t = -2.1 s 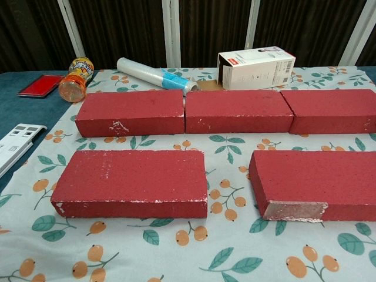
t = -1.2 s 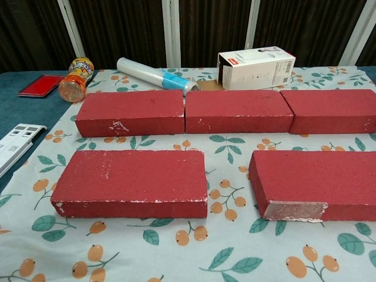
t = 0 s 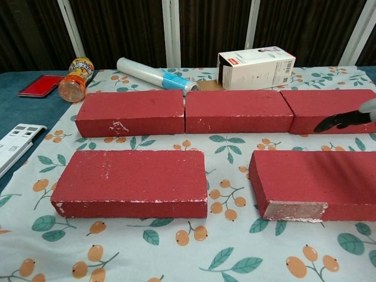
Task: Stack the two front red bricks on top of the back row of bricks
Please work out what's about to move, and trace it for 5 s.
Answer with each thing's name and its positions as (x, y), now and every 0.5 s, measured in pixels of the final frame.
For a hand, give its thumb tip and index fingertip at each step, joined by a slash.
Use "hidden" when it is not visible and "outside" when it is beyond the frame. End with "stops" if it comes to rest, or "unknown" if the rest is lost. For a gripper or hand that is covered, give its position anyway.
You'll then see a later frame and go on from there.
red brick with taped patch: (324, 184) (324, 184) (324, 184) (323, 183) (323, 179) (326, 157) (326, 98) (295, 78) (276, 80) (273, 84) (275, 87)
right robot hand: (375, 191)/(316, 130) (354, 206)/(304, 141) (343, 211)/(298, 147) (330, 208)/(290, 147) (328, 204)/(290, 147) (331, 179)/(296, 124) (330, 114)/(297, 70) (292, 88)/(264, 55) (271, 90)/(246, 61) (268, 94)/(244, 66) (270, 96)/(247, 68)

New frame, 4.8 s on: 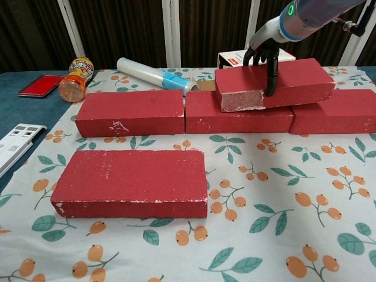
red brick with taped patch: (274, 85) (277, 88) (278, 91) (280, 92) (283, 91) (284, 93) stops
right robot hand: (269, 95)/(246, 66) (272, 97)/(249, 69) (273, 99)/(250, 71) (275, 100)/(252, 72) (277, 100)/(254, 72) (281, 101)/(256, 73) (284, 98)/(257, 69) (274, 73)/(251, 42) outside outside outside

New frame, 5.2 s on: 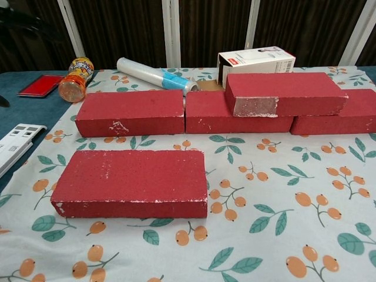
red brick with chipped edges: (132, 184) (132, 184) (132, 184) (132, 184) (133, 184) (134, 184) (134, 184) (134, 183) (133, 181) (135, 162) (147, 98)
left robot hand: (8, 105)/(62, 40) (59, 154)/(112, 92) (83, 186)/(132, 125) (102, 199)/(143, 138) (108, 198)/(145, 138) (107, 198)/(144, 137) (108, 203)/(145, 142) (111, 207)/(147, 146) (110, 207)/(144, 148) (113, 186)/(146, 130) (126, 124)/(150, 69)

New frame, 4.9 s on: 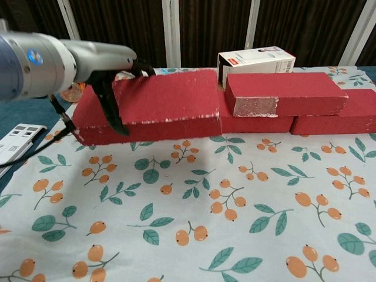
red brick with chipped edges: (149, 107) (140, 61) (151, 71) (162, 81) (175, 89) (170, 89) (176, 91) (180, 93) stops
left robot hand: (127, 135)/(153, 77) (123, 81)/(139, 35) (138, 86)/(150, 47) (147, 95)/(163, 59) (160, 102)/(177, 67) (156, 102)/(173, 68) (163, 104)/(179, 70) (166, 105)/(182, 71) (166, 106)/(181, 72) (166, 107)/(181, 72) (164, 102)/(178, 68)

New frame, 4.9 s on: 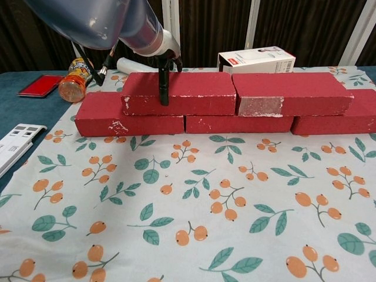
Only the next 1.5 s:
left robot hand: (165, 105)/(180, 71) (157, 88)/(173, 54) outside outside

